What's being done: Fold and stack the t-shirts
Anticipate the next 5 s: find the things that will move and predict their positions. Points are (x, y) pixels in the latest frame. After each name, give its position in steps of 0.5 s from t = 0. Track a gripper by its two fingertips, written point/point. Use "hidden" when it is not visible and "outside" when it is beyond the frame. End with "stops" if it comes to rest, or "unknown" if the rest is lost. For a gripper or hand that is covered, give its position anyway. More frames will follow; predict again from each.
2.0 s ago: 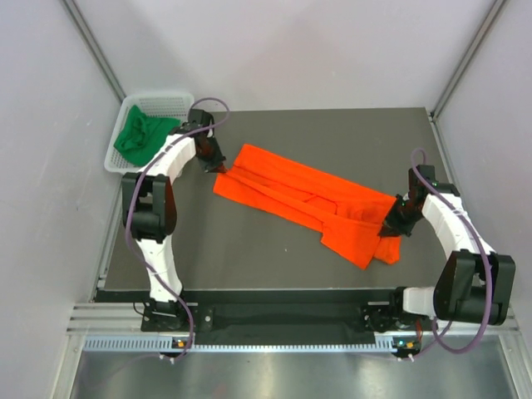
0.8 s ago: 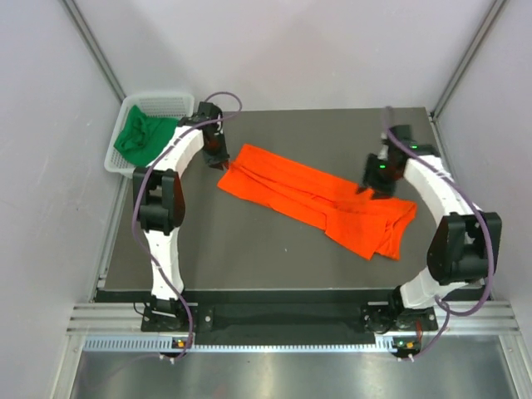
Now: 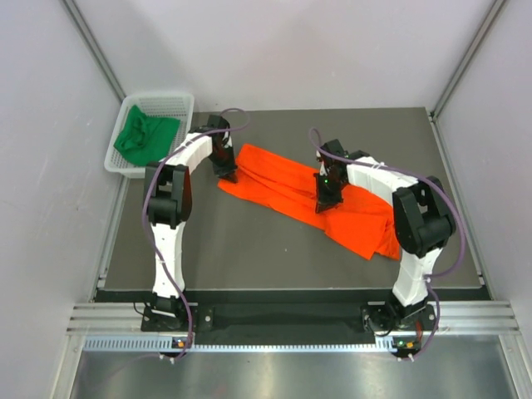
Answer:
robot's left gripper: (236, 182)/(237, 182) (234, 181)/(239, 180) (245, 176)/(249, 174) (288, 198)/(294, 195) (313, 217)/(321, 216) (324, 235)/(332, 234) (328, 233)/(330, 232) (331, 231)/(334, 230) (337, 226)/(338, 226) (339, 214)/(339, 214) (341, 201)/(342, 201)
robot's right gripper: (316, 212)/(317, 212) (319, 206)/(328, 207) (351, 242)/(367, 250) (359, 256)/(370, 265) (366, 247)/(377, 257) (365, 246)/(375, 254) (367, 250)/(371, 253) (365, 254)/(371, 259) (370, 240)/(370, 240) (372, 213)/(372, 213) (376, 194)/(376, 194)

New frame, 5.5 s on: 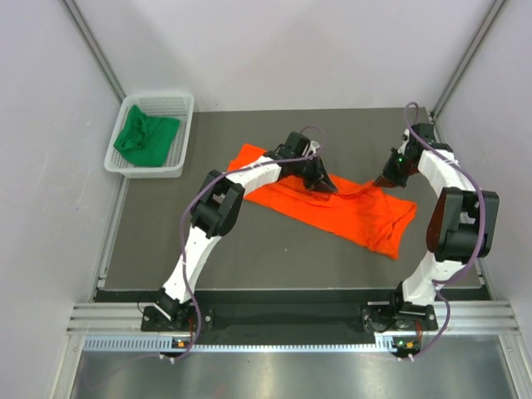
robot's left gripper: (337, 192)/(337, 191) (339, 196)/(339, 196) (334, 215)/(335, 214) (315, 213)/(320, 212) (269, 195)/(273, 194) (266, 198)/(268, 197) (257, 194)/(260, 192) (258, 179)/(261, 177) (250, 177)/(253, 174) (220, 181)/(234, 175) (213, 191)/(228, 185)
robot's right gripper: (375, 185)/(375, 185) (378, 199)/(378, 199) (379, 222)/(379, 222) (383, 225)/(397, 235) (383, 240)/(393, 246) (394, 258)/(395, 259) (390, 238)/(405, 247) (319, 203)/(323, 204) (314, 207)/(315, 207) (309, 188)/(325, 192) (387, 184)/(409, 200)

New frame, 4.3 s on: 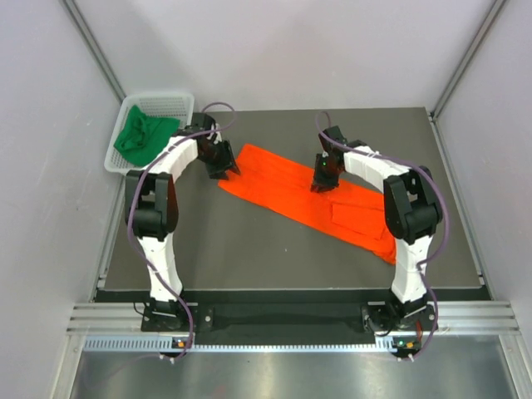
orange t-shirt: (318, 202) (318, 202) (318, 202) (318, 202) (319, 198) (326, 185) (322, 189) (321, 191) (321, 191) (318, 192) (309, 195)
robot's left gripper: (228, 179)/(239, 174) (215, 189)/(230, 182) (216, 191)/(225, 187) (222, 190)/(222, 190) (222, 194)/(222, 194) (244, 232)/(244, 232) (260, 260)/(266, 260) (238, 215)/(257, 213) (234, 211)/(251, 211) (240, 215)/(240, 215) (239, 237)/(239, 237)
robot's right gripper: (312, 190)/(317, 191) (360, 174)/(382, 187) (397, 204)/(416, 220) (401, 210)/(414, 220) (407, 201)/(408, 202) (386, 147)/(387, 148) (367, 130)/(370, 132) (380, 128)/(396, 140) (380, 164)/(394, 181) (387, 164)/(394, 175) (367, 142)/(368, 144)

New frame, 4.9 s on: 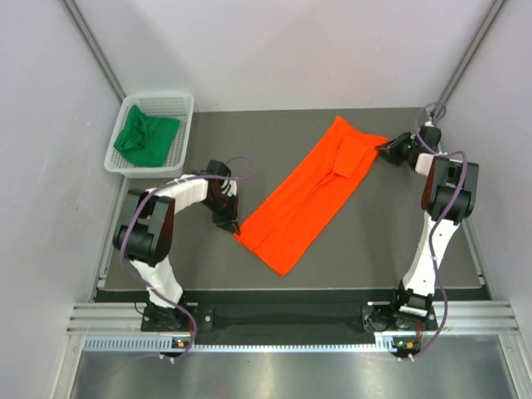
orange t-shirt: (310, 195) (303, 192) (300, 192) (299, 192) (299, 192) (299, 192) (300, 193) (304, 195) (305, 201) (306, 203) (306, 192)
robot's left gripper: (239, 234)/(239, 234) (254, 248)/(254, 248) (259, 253)/(259, 253) (249, 260)/(262, 259) (236, 250)/(251, 246) (236, 245)/(249, 240) (241, 244)/(255, 239) (255, 256)/(265, 251) (268, 266)/(271, 265) (272, 283)/(272, 283) (287, 223)/(287, 223)
robot's right gripper: (375, 148)/(376, 151) (336, 126)/(337, 128) (328, 121)/(333, 129) (343, 170)/(359, 183) (322, 254)/(336, 261) (312, 266)/(323, 272) (319, 272)/(319, 272) (332, 275)/(332, 275) (333, 277)/(333, 277) (340, 286)/(340, 286) (341, 235)/(341, 235)

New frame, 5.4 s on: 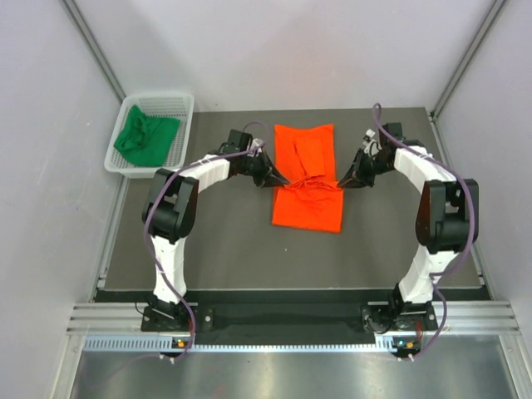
robot's left gripper: (289, 184)/(289, 184) (281, 182)/(281, 182) (274, 168)/(278, 165) (288, 191)/(291, 190) (287, 179)/(289, 177) (280, 185)/(284, 182) (282, 213)/(285, 211) (266, 226)/(274, 216) (274, 230)/(278, 221) (274, 225)/(275, 219) (274, 222)/(274, 222)
robot's right gripper: (339, 187)/(339, 187) (335, 185)/(335, 185) (336, 165)/(343, 170) (315, 200)/(318, 202) (320, 179)/(322, 181) (325, 183)/(331, 187) (329, 218)/(335, 223) (334, 229)/(345, 244) (331, 225)/(336, 237) (333, 221)/(336, 232) (336, 225)/(336, 226)

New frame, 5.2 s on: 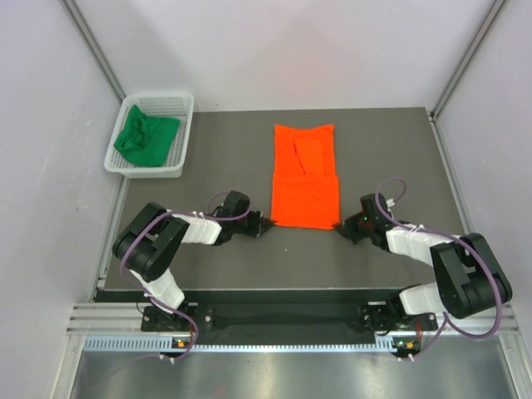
orange t-shirt: (306, 177) (302, 206) (300, 219) (299, 204) (297, 196) (297, 193) stops
robot's left gripper: (274, 224)/(274, 223) (272, 255)/(272, 255) (271, 266)/(271, 266) (263, 208)/(263, 208) (259, 177)/(259, 177) (262, 170)/(262, 170) (261, 160)/(263, 157) (273, 165)/(274, 164) (283, 165)/(284, 164) (289, 182)/(290, 181) (283, 198)/(286, 197)
robot's right gripper: (336, 226)/(336, 226) (342, 251)/(342, 251) (347, 265)/(347, 265) (335, 198)/(335, 198) (325, 169)/(325, 169) (325, 163)/(325, 163) (329, 159)/(334, 163) (303, 164)/(308, 168) (315, 162)/(317, 165) (307, 169)/(312, 173) (321, 200)/(324, 204)

